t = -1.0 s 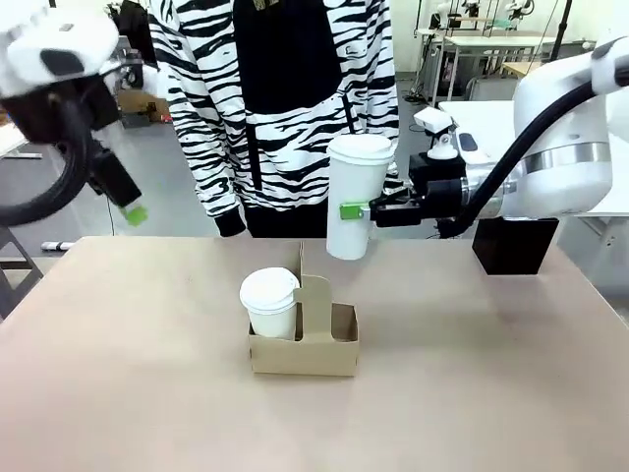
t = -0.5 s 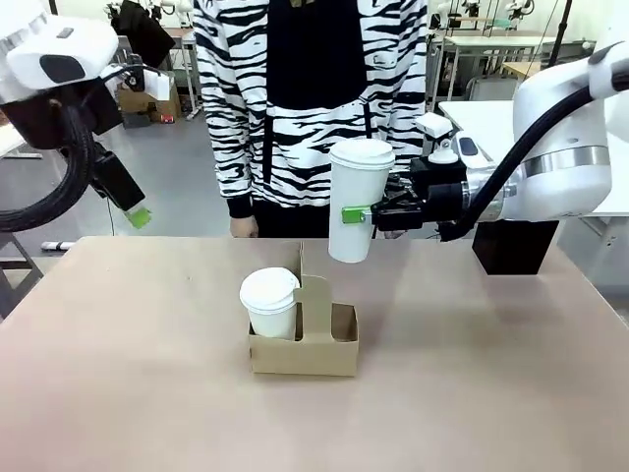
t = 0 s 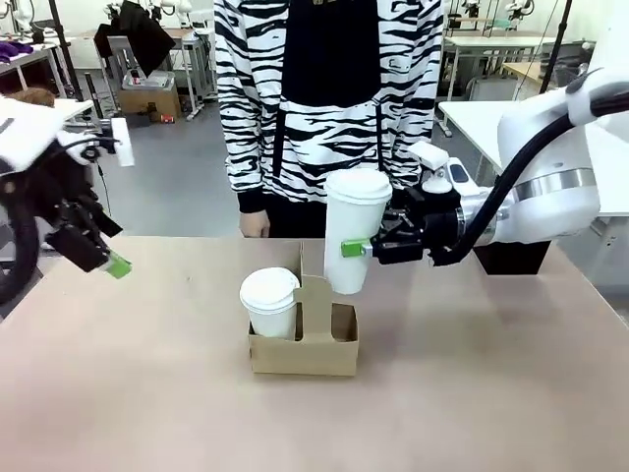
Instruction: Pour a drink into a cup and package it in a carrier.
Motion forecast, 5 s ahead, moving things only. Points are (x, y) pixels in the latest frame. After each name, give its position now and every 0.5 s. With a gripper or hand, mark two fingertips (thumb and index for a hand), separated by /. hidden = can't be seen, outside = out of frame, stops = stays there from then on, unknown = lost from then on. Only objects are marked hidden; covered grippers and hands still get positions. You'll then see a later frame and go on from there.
white lidded paper cup: (352, 231) (344, 266) (341, 284) (338, 298) (336, 311) stops
hand on the left: (265, 237)/(258, 246) (268, 237)/(260, 246) (268, 237)/(260, 246) (268, 237)/(260, 246) (268, 237)/(260, 246) (269, 237)/(261, 246) (270, 237)/(262, 246) (270, 237)/(262, 246) (270, 237)/(262, 246) (273, 235)/(265, 243) (289, 231)/(280, 240)
robot's left gripper: (126, 268)/(119, 230) (100, 277)/(107, 239) (99, 271)/(105, 232) stops
robot's right gripper: (330, 226)/(341, 247) (318, 262)/(334, 287) (316, 276)/(333, 300) (317, 297)/(334, 320) (316, 302)/(336, 332) (345, 278)/(361, 310) (413, 252)/(420, 280) (525, 257)/(508, 275) (564, 258)/(537, 272) (558, 259)/(533, 273) (559, 259)/(533, 273)

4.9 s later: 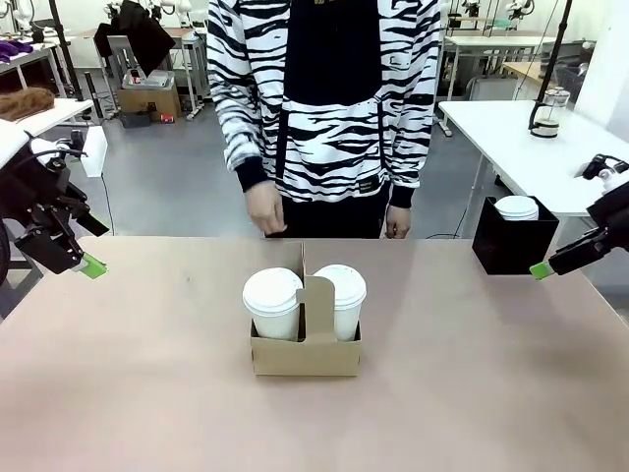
white lidded paper cup: (336, 316) (336, 316) (355, 266) (386, 208) (435, 150) (483, 140) (531, 129) (571, 120) (577, 118) stops
white lidded paper cup: (276, 317) (276, 317) (304, 268) (355, 213) (431, 158) (472, 145) (513, 133) (549, 122) (558, 121) stops
brown cardboard cup carrier: (306, 326) (306, 326) (328, 277) (369, 220) (432, 162) (478, 149) (524, 135) (563, 123) (570, 121) stops
hand on the left: (283, 226)/(276, 232) (311, 251)/(296, 272) (341, 209)/(329, 222) (389, 161)/(379, 168) (455, 111)/(449, 118) (500, 98)/(497, 105) (545, 85)/(546, 92) (583, 76)/(587, 83) (592, 79)/(599, 81) (596, 76)/(606, 73) outside
hand on the right: (389, 235)/(396, 239) (383, 227)/(384, 233) outside outside outside outside outside outside outside outside (413, 178)/(424, 183)

